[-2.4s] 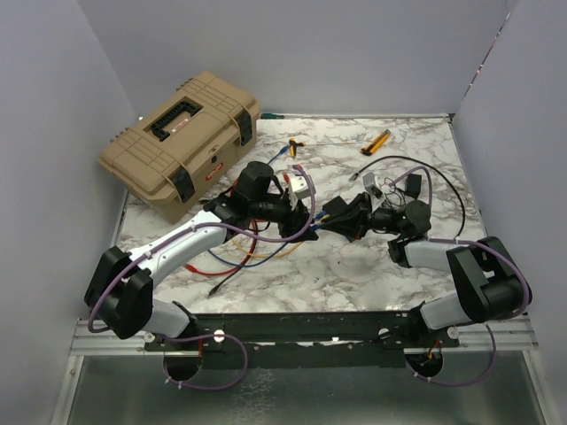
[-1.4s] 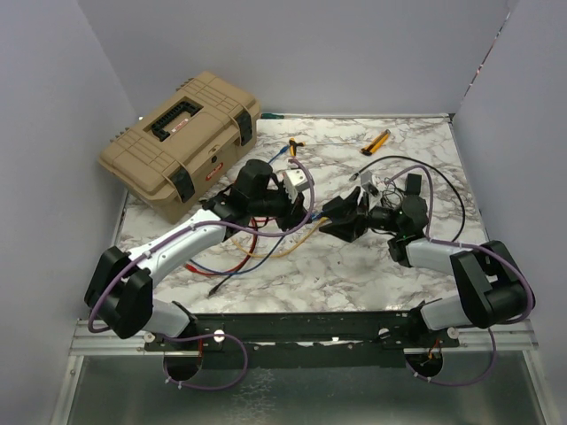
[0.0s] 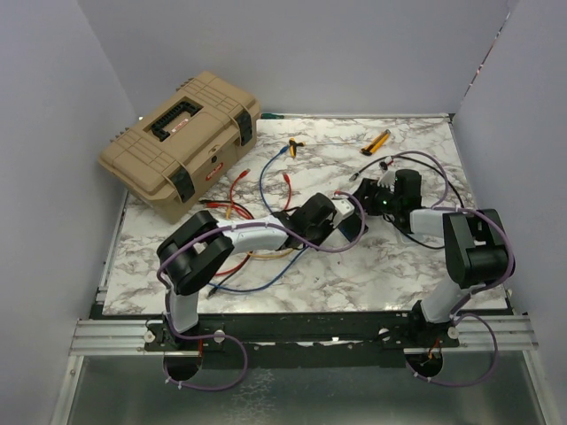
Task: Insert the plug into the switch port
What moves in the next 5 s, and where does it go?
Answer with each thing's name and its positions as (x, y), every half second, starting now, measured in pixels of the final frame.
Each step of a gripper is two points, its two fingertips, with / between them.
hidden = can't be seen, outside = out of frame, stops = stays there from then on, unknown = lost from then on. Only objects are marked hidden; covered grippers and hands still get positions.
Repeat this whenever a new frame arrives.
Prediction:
black network switch: (346, 220) (346, 220) (346, 220) (347, 219) (347, 219) (347, 219) (347, 219) (347, 218) (342, 218) (337, 215) (333, 213)
blue network cable: (279, 192) (279, 193) (278, 193) (278, 194) (278, 194) (278, 194) (278, 194) (277, 195) (274, 199) (271, 200) (268, 200)
robot's left gripper: (323, 237)/(324, 238) (327, 231)/(328, 232) (327, 229)/(328, 230) (329, 228)/(330, 229) (328, 228)/(330, 229) (329, 228)/(330, 229) (329, 227)/(330, 229) (330, 225)/(331, 227) (328, 226)/(329, 227) (324, 224)/(325, 225) (321, 221)/(323, 223)
robot's right gripper: (343, 202)/(357, 204) (343, 206)/(352, 207) (342, 208)/(348, 209) (343, 206)/(350, 207) (343, 206)/(349, 207) (343, 206)/(349, 207) (342, 206)/(349, 207) (343, 205)/(348, 206) (339, 206)/(344, 207) (331, 204)/(336, 204) (329, 202)/(334, 202)

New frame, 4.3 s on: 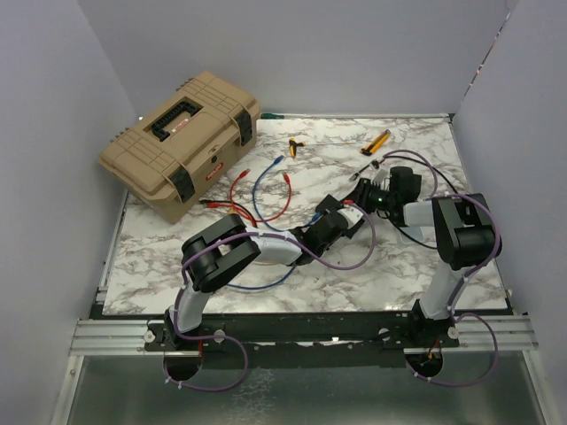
black network switch: (339, 217) (335, 214) (335, 217) (336, 223) (336, 224) (337, 225) (337, 220) (333, 215) (329, 211) (329, 212) (334, 219)
robot's left gripper: (325, 224)/(327, 226) (321, 221)/(322, 222) (322, 227)/(323, 228) (317, 228)/(325, 236) (310, 237)/(317, 243) (315, 240)/(316, 240) (316, 233)/(317, 233) (314, 225)/(314, 225) (314, 224)/(314, 225) (312, 223)/(312, 223) (316, 231)/(316, 232)
robot's right gripper: (336, 205)/(341, 206) (328, 202)/(333, 202) (331, 208)/(336, 209) (332, 213)/(337, 214) (333, 214)/(338, 215) (333, 214)/(338, 216) (333, 210)/(337, 211) (329, 205)/(334, 204) (324, 203)/(328, 202) (321, 203)/(326, 201) (332, 211)/(338, 210)

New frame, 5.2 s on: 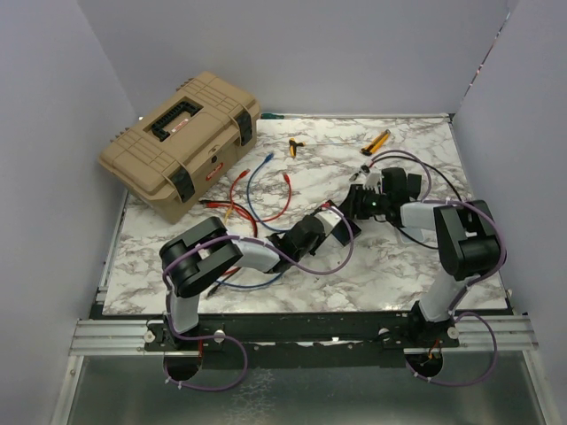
red network cable: (260, 200) (260, 200) (260, 200) (260, 200) (260, 200) (257, 195) (233, 175) (211, 145) (247, 171) (284, 197) (298, 229)
red network cable: (233, 242) (233, 242) (233, 242) (233, 242) (233, 242) (233, 240) (237, 230) (250, 221) stops
black network cable: (237, 243) (237, 243) (237, 243) (237, 243) (237, 243) (237, 241) (243, 232) (256, 223) stops
robot's left gripper: (314, 229)/(320, 234) (299, 208)/(318, 219) (233, 192)/(259, 190) (222, 197)/(237, 193) (227, 196)/(233, 195) (230, 189)/(230, 189) (215, 156)/(216, 156) (184, 128)/(184, 128) (223, 140)/(223, 140) (264, 167)/(264, 167) (279, 204)/(279, 204)
robot's right gripper: (333, 213)/(341, 213) (336, 216)/(353, 217) (339, 214)/(357, 216) (339, 213)/(356, 215) (336, 217)/(353, 219) (335, 217)/(352, 219) (335, 217)/(351, 219) (335, 216)/(351, 218) (334, 215)/(349, 216) (335, 213)/(349, 213) (333, 213)/(344, 209)

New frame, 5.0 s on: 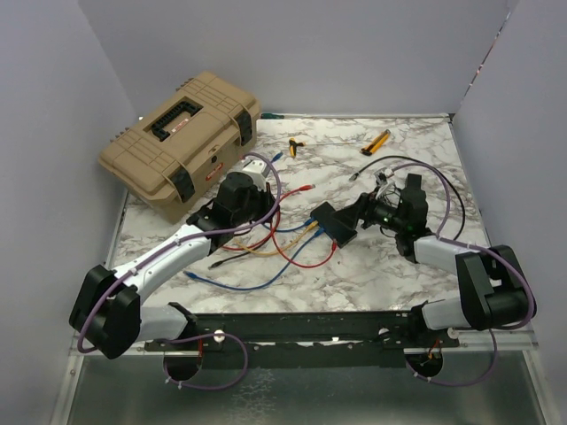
red network cable: (299, 231) (305, 242) (311, 251) (313, 250) (310, 239) (321, 245) (331, 252) stops
robot's left gripper: (279, 206)/(279, 206) (293, 220)/(293, 220) (299, 221)/(299, 221) (300, 218)/(301, 218) (292, 211)/(292, 212) (305, 215)/(305, 215) (318, 220)/(318, 220) (320, 219)/(321, 221) (309, 218)/(321, 227) (323, 242)/(336, 260) (349, 278)/(354, 300)
robot's right gripper: (332, 213)/(344, 208) (332, 220)/(338, 209) (332, 221)/(337, 210) (331, 218)/(334, 209) (333, 212)/(341, 205) (332, 212)/(337, 198) (328, 209)/(330, 196) (328, 204)/(328, 204) (331, 198)/(331, 198) (332, 204)/(332, 204) (331, 207)/(332, 207)

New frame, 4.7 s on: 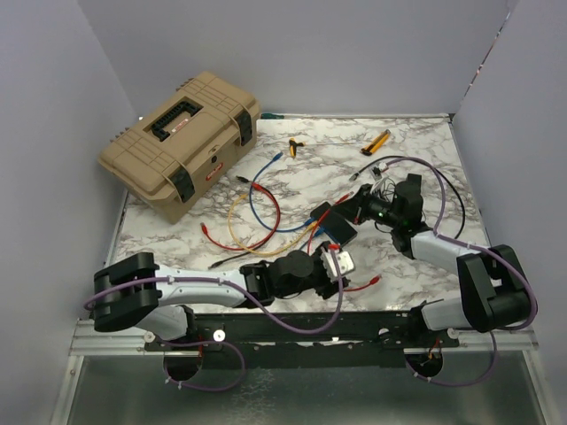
red network cable: (333, 250) (331, 248) (325, 244) (302, 237) (293, 243) (298, 236) (297, 235) (296, 236) (294, 237) (281, 244) (279, 247)
robot's left gripper: (341, 259)/(350, 280) (349, 283)/(352, 302) (343, 274)/(343, 275) (281, 231)/(282, 231) (249, 237)/(266, 233) (242, 212)/(265, 209) (297, 229)/(316, 240) (314, 240)/(325, 250) (317, 249)/(321, 254) (313, 248)/(313, 248) (308, 254)/(308, 254)
robot's right gripper: (332, 207)/(332, 207) (331, 207)/(332, 207) (332, 209)/(332, 209) (337, 225)/(337, 225) (331, 242)/(331, 243) (331, 242)/(332, 242) (328, 241)/(329, 241) (328, 243)/(328, 243) (328, 241)/(328, 242) (323, 230)/(330, 234) (326, 212)/(338, 213)

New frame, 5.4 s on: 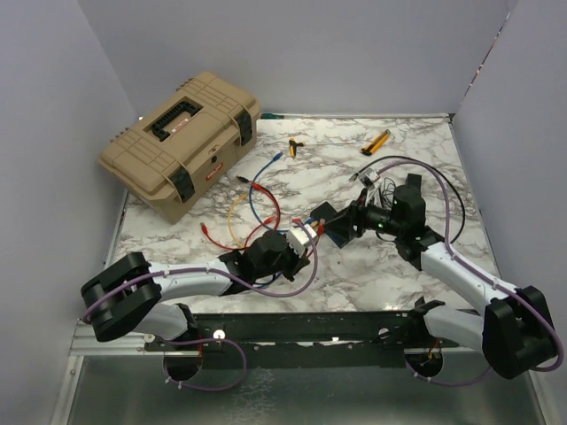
red network cable: (278, 250) (281, 253) (284, 257) (286, 254) (289, 248) (290, 247) (291, 246) (293, 245) (293, 243) (286, 241) (280, 239)
red network cable: (250, 224) (250, 224) (250, 224) (250, 224) (250, 224) (250, 224) (250, 224) (250, 224) (249, 223) (244, 218) (240, 213)
black network cable: (256, 224) (256, 224) (256, 224) (256, 224) (256, 224) (256, 224) (256, 224) (256, 224) (255, 223) (251, 217) (247, 211)
robot's left gripper: (309, 261)/(310, 261) (310, 269)/(310, 270) (312, 275)/(312, 276) (313, 279)/(313, 279) (307, 247)/(317, 265) (316, 235)/(325, 248) (324, 237)/(327, 241) (324, 236)/(328, 241) (320, 237)/(320, 238) (309, 236)/(310, 237) (311, 246)/(312, 247)
robot's right gripper: (324, 226)/(332, 217) (322, 249)/(322, 238) (325, 246)/(324, 236) (325, 244)/(325, 242) (322, 238)/(322, 237) (322, 233)/(322, 232) (323, 235)/(323, 234) (323, 235)/(323, 234) (322, 235)/(323, 230) (324, 216)/(336, 209) (340, 214)/(356, 216)

